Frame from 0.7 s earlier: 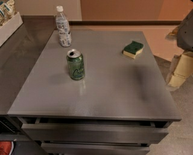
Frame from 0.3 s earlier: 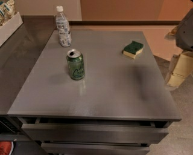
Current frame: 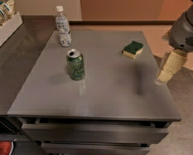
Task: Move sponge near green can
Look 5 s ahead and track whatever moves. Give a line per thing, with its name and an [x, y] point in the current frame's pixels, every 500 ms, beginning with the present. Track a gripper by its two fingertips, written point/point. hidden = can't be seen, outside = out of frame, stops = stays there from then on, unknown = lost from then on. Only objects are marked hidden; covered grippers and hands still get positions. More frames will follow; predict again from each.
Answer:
green and yellow sponge: [133, 50] [133, 50] [133, 50] [133, 50] [133, 50] [133, 50] [133, 50] [133, 50] [133, 50] [131, 50] [129, 50]
robot gripper with beige fingers: [158, 83]/[163, 38] [147, 75]/[161, 41] [139, 67]/[156, 46] [136, 64]/[149, 47] [132, 61]/[144, 47] [128, 59]/[140, 47] [125, 59]/[137, 47] [123, 60]/[135, 48] [123, 61]/[135, 48] [127, 58]/[134, 51] [128, 58]/[132, 52]

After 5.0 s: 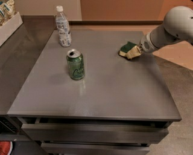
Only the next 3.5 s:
green and yellow sponge: [129, 50] [124, 47] [116, 50] [104, 58] [99, 64] [95, 69] [94, 71] [94, 73]
robot gripper with beige fingers: [128, 58]/[132, 52] [125, 54]/[128, 49] [119, 57]/[122, 51] [112, 63]/[114, 56] [107, 68]/[108, 61] [103, 73]/[104, 66] [101, 76]/[103, 66] [100, 78]/[103, 65]

